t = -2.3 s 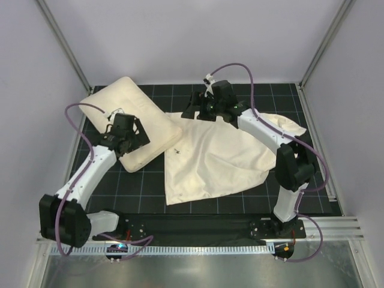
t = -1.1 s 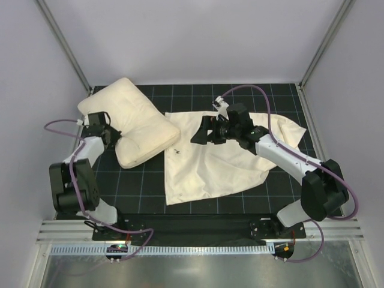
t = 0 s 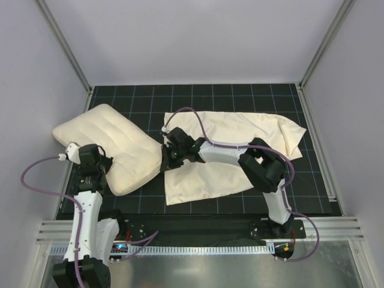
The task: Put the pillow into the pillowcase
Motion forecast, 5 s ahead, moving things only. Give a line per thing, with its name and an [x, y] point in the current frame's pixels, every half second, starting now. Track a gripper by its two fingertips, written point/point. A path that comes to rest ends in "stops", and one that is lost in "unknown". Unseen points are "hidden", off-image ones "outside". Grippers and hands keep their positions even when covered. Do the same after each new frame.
cream pillow with bear print: [110, 148] [111, 145] [111, 141] [112, 140] [111, 139] [108, 139] [107, 140] [106, 141] [107, 141] [108, 142] [112, 145]
robot's left gripper: [106, 159]/[107, 159] [109, 168]/[116, 157] [112, 161]/[127, 146] [138, 146]/[158, 140] [150, 148]/[153, 149] [137, 145]/[137, 145] [137, 147]/[138, 146] [136, 147]/[137, 147] [136, 147]/[137, 147] [142, 150]/[142, 149] [149, 154]/[150, 154]
robot's right gripper: [161, 171]/[163, 170] [157, 146]/[160, 146] [155, 139]/[166, 138] [184, 141]/[200, 139] [188, 154]/[204, 151] [169, 160]/[181, 158] [166, 143]/[175, 143] [167, 143]/[173, 143] [170, 144]/[171, 144] [175, 138]/[175, 138] [179, 137]/[179, 137]

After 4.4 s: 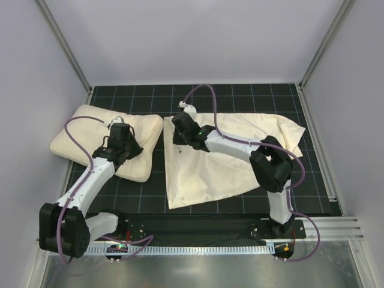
cream pillow with bear print: [108, 142] [111, 144] [115, 146] [121, 146] [127, 147] [129, 147] [129, 147] [129, 147] [129, 147] [129, 147] [134, 146]
robot's left gripper: [140, 149]/[140, 149] [149, 154]/[150, 154] [152, 156]/[152, 156] [159, 153]/[159, 153] [170, 149]/[171, 149] [162, 148]/[178, 146] [132, 159]/[151, 152] [149, 154]/[149, 154] [155, 148]/[162, 145] [116, 170]/[128, 153] [125, 161]/[125, 161]
robot's right gripper: [175, 138]/[175, 138] [179, 138]/[179, 138] [176, 127]/[176, 127] [171, 128]/[172, 128] [172, 126]/[173, 126] [177, 127]/[178, 127] [176, 128]/[177, 128] [172, 130]/[172, 130] [165, 127]/[165, 127] stops

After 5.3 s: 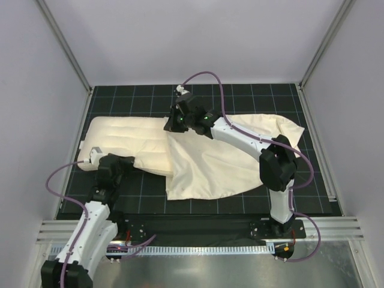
cream pillow with bear print: [136, 145] [148, 145] [159, 149] [166, 149] [172, 147] [172, 147] [182, 146] [196, 146] [201, 147] [193, 140] [182, 124]
cream fabric pillowcase: [224, 154] [224, 154] [226, 155] [230, 155] [234, 154] [234, 154] [237, 152] [243, 149] [250, 149] [240, 153] [194, 155]
robot's left gripper: [132, 158]/[132, 157] [142, 160]/[142, 160] [160, 162]/[160, 162] [173, 169]/[176, 168] [143, 158]/[159, 147] [111, 166]/[123, 149] [125, 159]/[131, 150] [157, 151]/[158, 150] [155, 148]/[156, 147] [158, 133]/[160, 132] [167, 67]/[167, 66]
robot's right gripper: [165, 129]/[165, 129] [164, 128]/[164, 128] [164, 126]/[164, 126] [170, 128]/[170, 128] [173, 138]/[190, 136] [171, 150]/[188, 145] [179, 144]/[179, 144] [175, 137]/[176, 137] [199, 139]/[199, 139] [189, 136]/[190, 136] [170, 106]/[171, 106]

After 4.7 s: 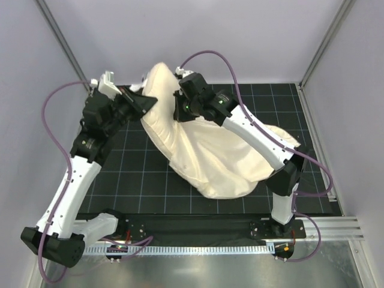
cream pillow with bear print: [186, 133] [179, 114] [241, 128] [244, 137] [244, 137] [243, 137] [241, 138] [236, 139] [223, 142] [210, 147] [209, 148]
cream fabric pillowcase: [227, 155] [163, 156] [178, 160] [180, 167] [184, 169] [184, 164] [180, 163] [176, 163] [166, 162] [147, 161] [145, 161]
robot's left gripper: [156, 99]/[157, 98] [214, 97]/[214, 97] [208, 148]/[217, 150] [208, 116]/[227, 119] [209, 138]/[229, 143] [217, 145]/[219, 146] [209, 143]/[210, 143] [201, 142]/[216, 149] [181, 139]/[198, 143] [166, 141]/[182, 144] [162, 144]/[176, 147]
robot's right gripper: [173, 118]/[174, 118] [202, 119]/[203, 120] [221, 169]/[222, 169] [231, 179]/[232, 179] [232, 175]/[239, 179] [239, 166]/[256, 175] [275, 135]/[290, 150] [274, 126]/[289, 139] [261, 142]/[261, 142] [251, 153]/[251, 154] [250, 155]/[251, 155]

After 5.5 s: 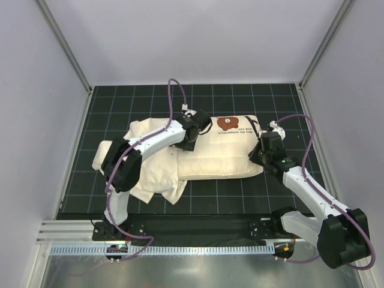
cream pillow with bear print: [209, 148] [201, 150] [191, 152] [189, 152] [182, 150] [179, 155] [198, 145] [201, 158] [212, 162] [228, 150] [254, 124]
cream fabric pillowcase: [145, 161] [138, 159] [137, 157] [137, 157] [132, 155] [135, 155] [157, 152] [161, 170] [169, 179] [181, 172] [211, 157]
robot's left gripper: [171, 145]/[183, 148] [169, 145]/[170, 145] [195, 141]/[195, 141] [179, 146]/[179, 146] [183, 141]/[183, 141] [196, 136]/[196, 136] [220, 119]/[220, 119] [224, 134]/[224, 134] [218, 142]/[219, 142] [191, 134]/[214, 139] [232, 151]/[233, 151]
robot's right gripper: [250, 155]/[250, 155] [244, 156]/[245, 157] [221, 165]/[231, 165] [232, 151]/[249, 155] [218, 149]/[219, 149] [211, 155]/[212, 155] [234, 118]/[235, 119] [234, 136]/[235, 136] [241, 147]/[242, 147] [252, 143]/[253, 143] [259, 124]/[261, 124]

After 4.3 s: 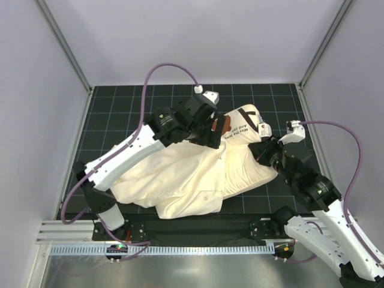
cream pillow with bear print: [220, 158] [246, 132] [260, 112] [218, 125] [182, 150] [182, 150] [182, 150] [182, 149] [182, 141] [174, 107] [187, 115]
cream fabric pillowcase: [172, 177] [202, 162] [228, 149] [229, 144] [219, 145] [218, 145] [218, 145] [218, 144] [214, 141] [200, 126] [193, 140]
robot's left gripper: [199, 137]/[220, 142] [211, 154]/[221, 157] [268, 110]/[268, 110] [199, 164]/[200, 164] [175, 171]/[175, 171] [173, 168]/[173, 168] [172, 168]/[172, 167] [170, 168]/[170, 168] [169, 156]/[169, 156] [159, 119]/[159, 119] [169, 107]/[169, 107]
robot's right gripper: [251, 144]/[252, 144] [252, 133]/[254, 134] [278, 80]/[280, 80] [198, 139]/[199, 139] [160, 173]/[174, 157] [208, 126]/[227, 119] [212, 145]/[227, 141] [211, 146]/[220, 143] [212, 125]/[212, 125] [208, 86]/[209, 86] [212, 99]/[212, 99]

